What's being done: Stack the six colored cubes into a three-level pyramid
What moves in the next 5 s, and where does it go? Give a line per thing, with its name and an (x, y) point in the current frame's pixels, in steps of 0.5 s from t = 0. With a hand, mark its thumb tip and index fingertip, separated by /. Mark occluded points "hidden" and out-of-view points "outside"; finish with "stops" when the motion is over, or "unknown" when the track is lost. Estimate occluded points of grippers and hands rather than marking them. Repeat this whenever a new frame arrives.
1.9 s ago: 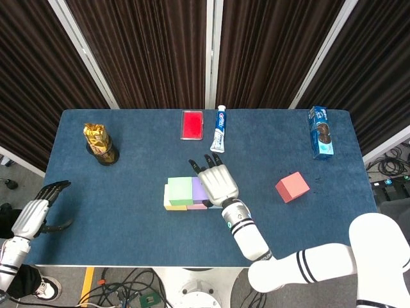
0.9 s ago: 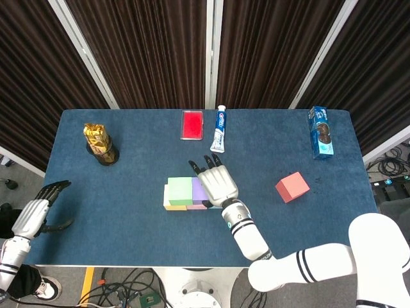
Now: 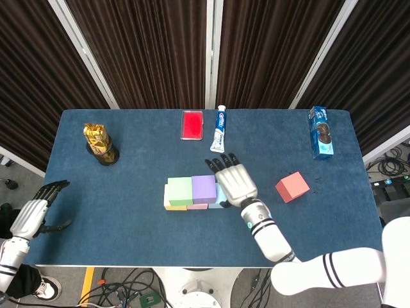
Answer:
red cube with yellow-orange face: (292, 187) (292, 187) (292, 187) (292, 188) (281, 176) (245, 171) (222, 175) (205, 179) (197, 181) (187, 182) (187, 183)
left robot hand: (71, 221)/(70, 182) (78, 219)/(76, 182) (81, 218)/(80, 181) (83, 218)/(82, 180) (82, 217)/(80, 179) (78, 216)/(74, 178) (76, 214)/(70, 176) (74, 211)/(67, 174) stops
right robot hand: (220, 203)/(206, 160) (275, 204)/(256, 164) (288, 203)/(269, 165) (295, 201)/(277, 165) (284, 190)/(269, 145) (248, 186)/(241, 133) (225, 189)/(224, 147) (211, 193)/(213, 163) (202, 194)/(205, 165) (192, 194)/(197, 165) (191, 195)/(197, 166)

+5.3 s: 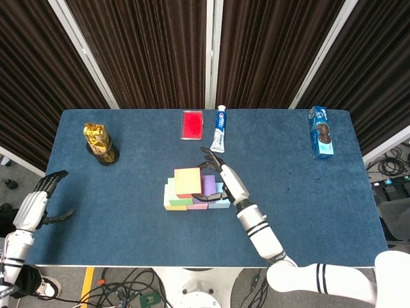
right robot hand: (192, 195)/(198, 166) (192, 195)/(197, 167) (191, 194)/(197, 166) (190, 195)/(196, 167) (190, 195)/(195, 167) (191, 193)/(195, 166) (191, 194)/(196, 166) (192, 194)/(197, 166) (192, 196)/(196, 167) (195, 195)/(193, 162) (230, 195)/(234, 150)

